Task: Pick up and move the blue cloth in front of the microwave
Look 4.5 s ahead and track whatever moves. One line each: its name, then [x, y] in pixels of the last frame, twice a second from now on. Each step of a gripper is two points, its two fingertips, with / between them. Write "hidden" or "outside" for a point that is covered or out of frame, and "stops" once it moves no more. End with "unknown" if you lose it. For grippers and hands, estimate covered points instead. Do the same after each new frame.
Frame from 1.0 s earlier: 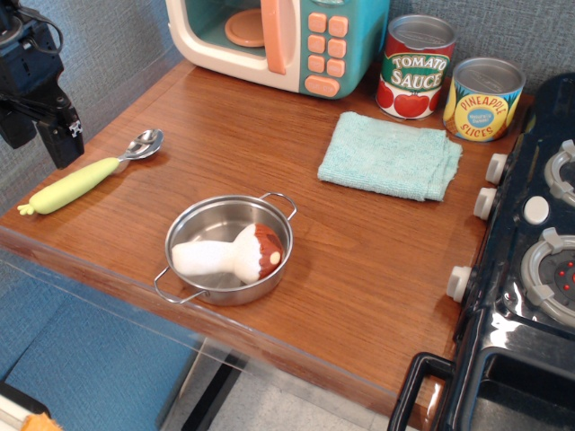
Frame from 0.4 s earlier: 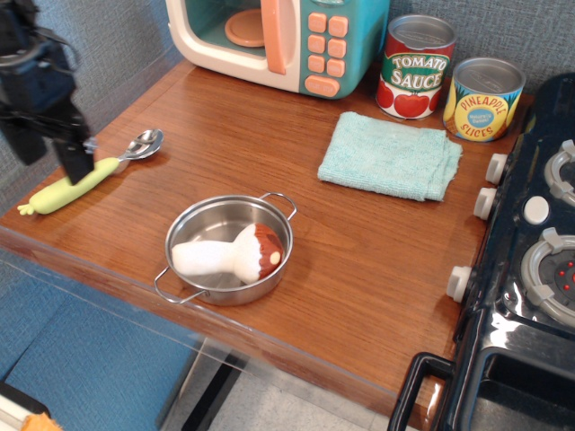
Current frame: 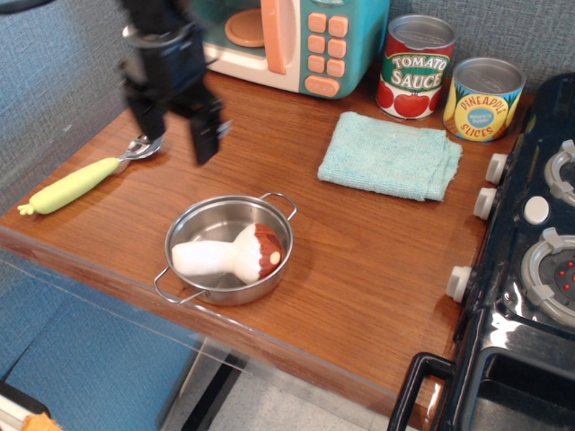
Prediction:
light blue folded cloth: [390, 156] [390, 156] [394, 157] [394, 156] [351, 146] [270, 125] [221, 110] [197, 106] stops
black robot gripper: [155, 139]/[205, 163] [300, 147]/[355, 168] [349, 151]/[402, 170] [355, 155]/[405, 177] [314, 144]/[360, 167] [234, 124]/[276, 144] [188, 110]/[227, 127] [163, 101]/[203, 116] [153, 74]/[196, 88] [146, 61]/[190, 77]

